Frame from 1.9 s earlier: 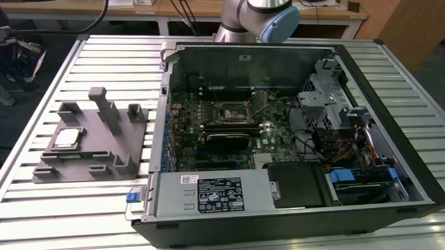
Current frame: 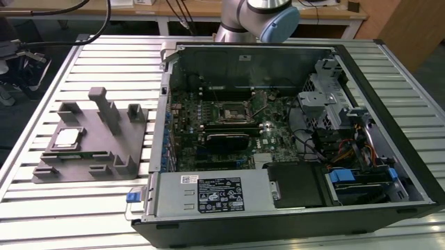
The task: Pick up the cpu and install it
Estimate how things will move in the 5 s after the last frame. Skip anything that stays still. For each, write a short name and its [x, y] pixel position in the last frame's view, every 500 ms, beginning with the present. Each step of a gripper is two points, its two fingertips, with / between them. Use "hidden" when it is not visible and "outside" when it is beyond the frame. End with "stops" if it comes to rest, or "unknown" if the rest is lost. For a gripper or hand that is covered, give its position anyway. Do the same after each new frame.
gripper: [41, 103]/[41, 103] [43, 105]/[42, 105] [43, 106]/[43, 106] [44, 107]/[44, 107] [45, 107]/[44, 107] [45, 108]/[45, 108] [46, 109]/[45, 109] [46, 109]/[46, 109] [49, 110]/[45, 110] [55, 111]/[41, 111] [58, 113]/[39, 113]

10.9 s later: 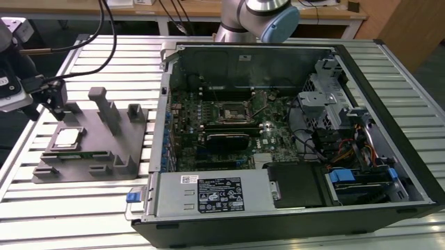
gripper: [64, 123]/[42, 123] [65, 124]/[43, 124] [66, 125]/[44, 126] [67, 127]/[45, 127] [68, 128]/[47, 128] [69, 129]/[47, 129] [69, 129]/[48, 130] [70, 130]/[49, 131] [70, 131]/[49, 131] [71, 132]/[51, 133] [73, 134]/[52, 134]

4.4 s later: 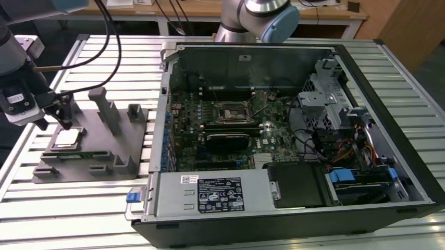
gripper: [71, 132]/[50, 132] [73, 133]/[52, 134] [74, 135]/[53, 135] [77, 136]/[53, 137] [78, 138]/[55, 138] [79, 139]/[56, 139] [80, 140]/[57, 140] stops

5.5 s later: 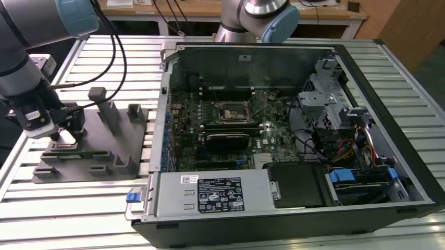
silver square CPU: [67, 137] [67, 136] [66, 135] [63, 133] [62, 132] [61, 130] [60, 128] [58, 127] stops
gripper: [80, 142]/[62, 142] [80, 141]/[61, 142] [79, 140]/[60, 140] [77, 138]/[58, 138] [77, 137]/[57, 137] [76, 136]/[56, 136] [74, 134]/[55, 134] [74, 132]/[54, 133] stops

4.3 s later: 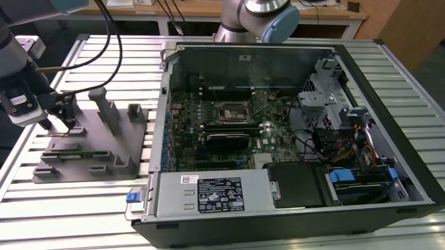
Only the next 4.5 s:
silver square CPU: [58, 126] [57, 125] [56, 123] [55, 121] [53, 120] [51, 118] [49, 116] [48, 114] [46, 112] [45, 110]
gripper: [74, 131]/[54, 132] [73, 130]/[53, 131] [72, 129]/[52, 130] [71, 128]/[51, 128] [70, 126]/[49, 126] [68, 124]/[47, 125] [66, 122]/[45, 122] [65, 120]/[44, 120] [63, 118]/[42, 118] [62, 116]/[40, 116]

